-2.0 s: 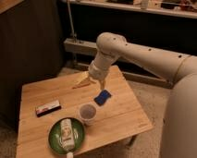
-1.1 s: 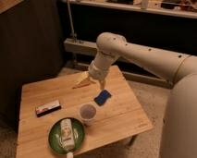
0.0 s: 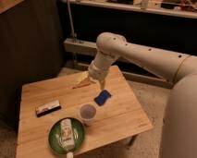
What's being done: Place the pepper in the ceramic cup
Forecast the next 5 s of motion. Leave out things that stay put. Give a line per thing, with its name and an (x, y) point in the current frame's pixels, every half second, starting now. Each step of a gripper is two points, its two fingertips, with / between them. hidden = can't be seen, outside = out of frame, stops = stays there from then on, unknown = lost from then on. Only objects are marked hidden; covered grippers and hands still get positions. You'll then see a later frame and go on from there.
robot's right gripper: (78, 87)/(99, 89) (83, 80)/(105, 86) (91, 70)/(112, 78) (93, 60)/(111, 70) (89, 57)/(104, 68) (86, 62)/(101, 71) (82, 66)/(97, 74) (76, 70)/(92, 78) (78, 72)/(93, 80) (79, 75)/(94, 83) (79, 77)/(94, 85)

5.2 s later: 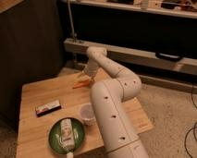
orange carrot-shaped pepper: (83, 84) (83, 84) (83, 85) (83, 86) (85, 87) (87, 88) (87, 86) (87, 84) (86, 84) (85, 87) (86, 86)
robot's right gripper: (79, 78)/(94, 86) (82, 80)/(91, 85) (82, 81)/(90, 85) (82, 81)/(91, 85) (81, 81)/(93, 86) (82, 81)/(92, 86) (87, 83)/(89, 84) (89, 80)/(91, 81) (88, 79)/(90, 80) (86, 84)/(88, 85) (87, 78)/(90, 78)

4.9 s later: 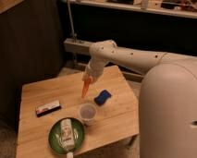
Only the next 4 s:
orange carrot-shaped pepper: (86, 87) (85, 83) (85, 95) (88, 100) (90, 104) (89, 104) (89, 105) (89, 108) (89, 110)
robot's right gripper: (88, 80)/(90, 80) (86, 76)/(89, 77) (88, 87)/(90, 88) (89, 92)/(92, 92) (92, 94)/(94, 95) (91, 95)/(93, 96) (84, 94)/(98, 97) (80, 94)/(102, 98) (81, 94)/(102, 99)

